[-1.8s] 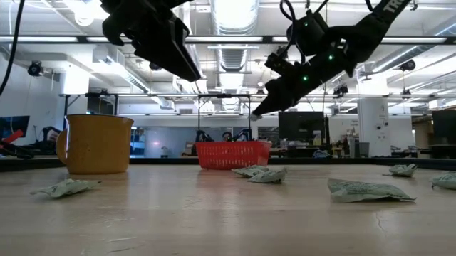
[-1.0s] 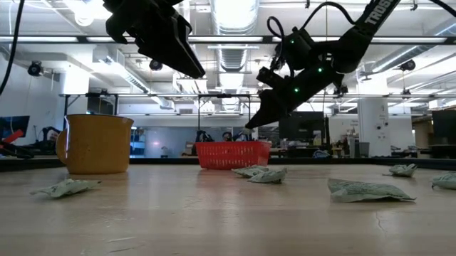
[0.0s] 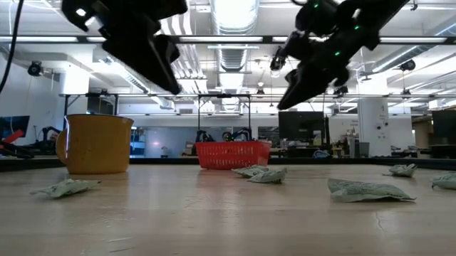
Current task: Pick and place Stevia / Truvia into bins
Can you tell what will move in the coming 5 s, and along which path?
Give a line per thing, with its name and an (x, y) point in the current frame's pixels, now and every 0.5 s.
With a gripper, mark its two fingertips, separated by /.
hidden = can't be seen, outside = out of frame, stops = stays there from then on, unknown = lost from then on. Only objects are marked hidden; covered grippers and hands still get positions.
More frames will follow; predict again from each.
small green sweetener packet: (66, 188) (66, 188) (66, 188) (64, 188) (69, 185) (129, 125) (213, 88) (226, 105) (224, 114) hidden hidden
robot's left gripper: (176, 92)/(169, 88) (119, 126)/(103, 123) (72, 183)/(46, 188) (71, 188)/(46, 194) (67, 188)/(59, 191) (110, 137)/(109, 137) (218, 81)/(218, 81) (226, 105)/(226, 105) (225, 114)/(225, 114) (223, 113)/(225, 115) (221, 119)/(223, 121)
robot's right gripper: (285, 108)/(281, 109) (330, 123)/(323, 125) (337, 133)/(331, 134) (335, 133)/(331, 133) (335, 135)/(331, 135) (334, 134)/(330, 135) (333, 134)/(329, 134) (331, 133)/(328, 134) (331, 134)/(328, 134) (332, 134)/(328, 135) (389, 158)/(387, 158)

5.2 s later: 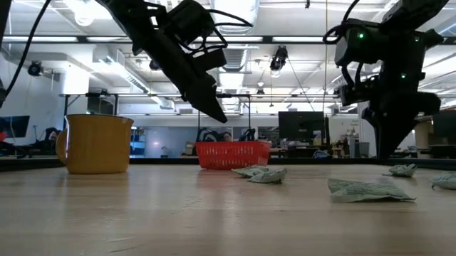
small green sweetener packet: (399, 169) (399, 169) (399, 169) (399, 169) (400, 169) (380, 161) (305, 116) (267, 111) hidden hidden hidden
robot's left gripper: (221, 119)/(223, 121) (222, 118)/(224, 119) (222, 118)/(224, 120) (222, 118)/(224, 120) (222, 118)/(224, 120) (222, 118)/(224, 120) (213, 123)/(214, 125) (202, 116)/(202, 117) (201, 116)/(201, 117) (201, 117)/(200, 117) (155, 130)/(151, 127)
robot's right gripper: (384, 158)/(382, 158) (393, 158)/(393, 157) (389, 159)/(390, 156) (398, 167)/(400, 164) (398, 170)/(400, 168) (381, 162)/(381, 161) (301, 120)/(301, 120) (264, 103)/(265, 103) (248, 124)/(250, 123) (271, 124)/(272, 122) (326, 123)/(320, 124)

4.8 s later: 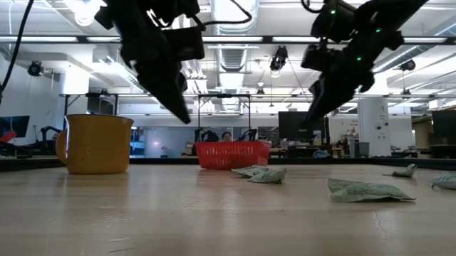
small green sweetener packet: hidden hidden hidden hidden hidden hidden hidden (174, 75) (225, 80) (228, 110) hidden
robot's left gripper: (187, 122)/(185, 119) (91, 134)/(83, 130) outside outside outside outside outside (185, 71)/(185, 71) (232, 82)/(232, 82) (230, 115)/(230, 115) (233, 117)/(236, 121)
robot's right gripper: (312, 121)/(308, 122) (333, 130)/(327, 131) (332, 130)/(327, 131) (333, 131)/(329, 133) (332, 131)/(328, 132) stops

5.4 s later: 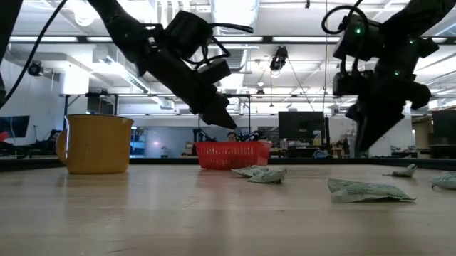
small green sweetener packet: (403, 172) (403, 172) (403, 172) (403, 172) (403, 172) (398, 169) (392, 166) (364, 153) (305, 122) (265, 109) (256, 129)
robot's left gripper: (228, 120)/(234, 125) (229, 113)/(234, 118) (228, 113)/(233, 118) (228, 113)/(233, 118) (228, 114)/(233, 119) (228, 114)/(232, 119) (228, 114)/(232, 119) (228, 114)/(233, 119) (227, 114)/(232, 119) (223, 114)/(227, 119) (221, 116)/(225, 122)
robot's right gripper: (363, 150)/(359, 151) (372, 155)/(374, 157) (389, 162)/(389, 163) (386, 160)/(387, 162) (396, 175)/(397, 176) (411, 179)/(412, 179) (409, 177)/(409, 177) (357, 156)/(357, 156) (276, 89)/(276, 89) (262, 105)/(262, 105) (249, 129)/(249, 129)

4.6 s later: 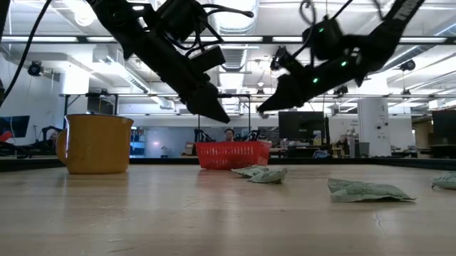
small green sweetener packet: (261, 114) (255, 131) hidden hidden hidden hidden hidden hidden hidden hidden hidden
robot's left gripper: (223, 114)/(227, 120) (220, 117)/(224, 123) (225, 119)/(227, 124) (236, 120)/(234, 121) (241, 162)/(240, 167) (239, 170)/(238, 175) (240, 163)/(240, 164) (240, 164)/(240, 165) (240, 163)/(238, 168) (241, 172)/(239, 177) (241, 174)/(240, 177)
robot's right gripper: (259, 111)/(259, 111) (251, 128)/(251, 128) (267, 132)/(269, 131) (324, 130)/(321, 131) (354, 151)/(351, 151) (349, 145)/(346, 146) (348, 145)/(345, 146) (347, 145)/(344, 145) stops

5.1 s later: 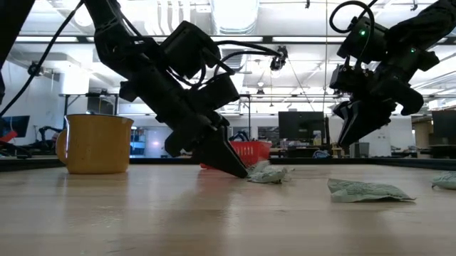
small green sweetener packet: (256, 169) (252, 151) (236, 139) (219, 127) hidden hidden hidden hidden hidden hidden hidden
small green sweetener packet: (449, 181) (449, 181) (449, 181) (449, 181) (449, 181) (449, 181) (449, 181) (431, 170) (385, 141) (339, 112) (312, 95)
robot's left gripper: (241, 174)/(241, 176) (241, 157)/(241, 157) (229, 117)/(229, 117) (219, 125)/(219, 125) (219, 124)/(223, 130) (217, 122)/(221, 129) (216, 120)/(220, 127) (215, 122)/(219, 129) stops
robot's right gripper: (343, 145)/(341, 145) (343, 145)/(341, 145) (340, 144)/(338, 144) (340, 144)/(338, 144) (350, 139)/(347, 141) (428, 150)/(418, 154) (452, 146)/(439, 150) outside/(440, 165) (452, 184)/(438, 185) (394, 142)/(394, 142) (270, 73)/(270, 73)

